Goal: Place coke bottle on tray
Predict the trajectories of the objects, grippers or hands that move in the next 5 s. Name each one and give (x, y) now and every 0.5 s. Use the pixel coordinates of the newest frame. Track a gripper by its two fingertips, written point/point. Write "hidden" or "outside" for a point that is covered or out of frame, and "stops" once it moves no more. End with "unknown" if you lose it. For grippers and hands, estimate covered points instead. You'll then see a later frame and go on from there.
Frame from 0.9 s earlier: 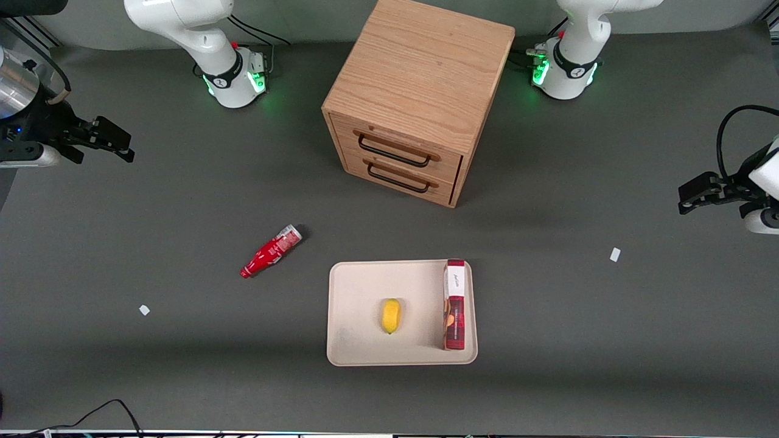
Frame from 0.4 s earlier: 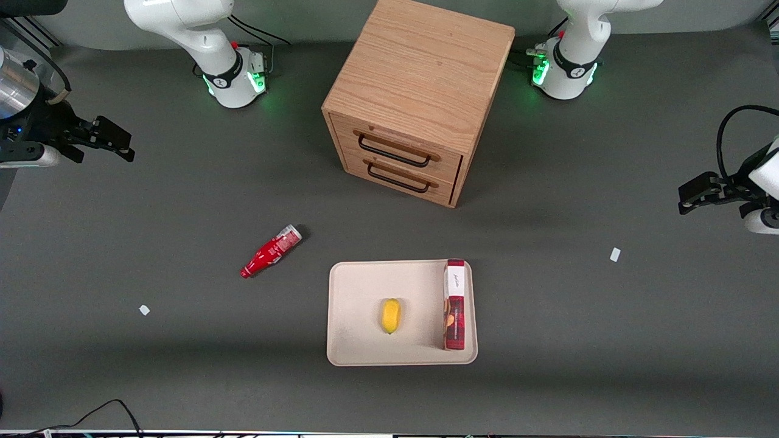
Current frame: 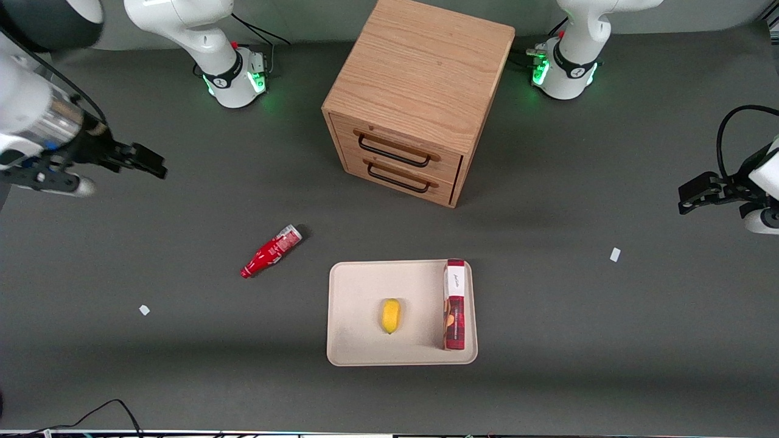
red coke bottle: (273, 251) (273, 251) (273, 251) (273, 251) (273, 251) (273, 251) (272, 251) (267, 255) (253, 259) (249, 269) (283, 291)
gripper: (123, 169)/(164, 175) (224, 204)/(255, 225) (264, 226)/(284, 251) (268, 229)/(287, 253) (269, 234)/(287, 257) (267, 237)/(285, 259) (272, 243)/(283, 256) (270, 248)/(281, 261) (248, 247)/(262, 261) (229, 256)/(250, 263) (278, 289)/(301, 287)

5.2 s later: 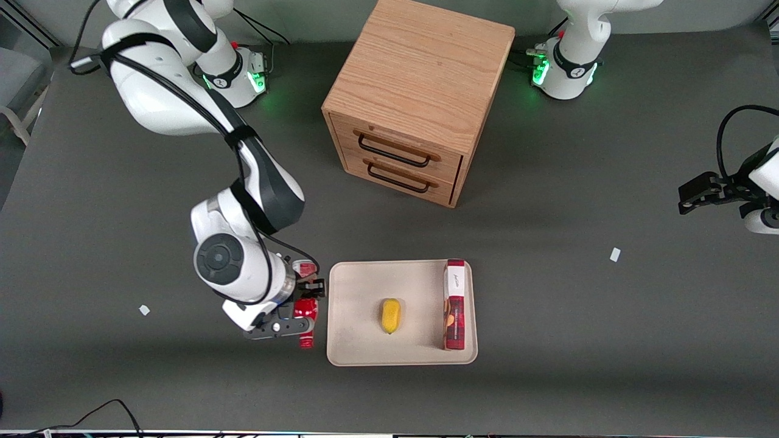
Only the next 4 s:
red coke bottle: (307, 303) (327, 308) (344, 305) (349, 305) stops
gripper: (297, 297)/(318, 294) (320, 302)/(339, 300) (337, 298)/(356, 297) (338, 299)/(359, 298) (332, 301)/(363, 300) (330, 307)/(363, 305) (283, 298)/(322, 298) (202, 245)/(245, 245) (112, 181)/(154, 187)

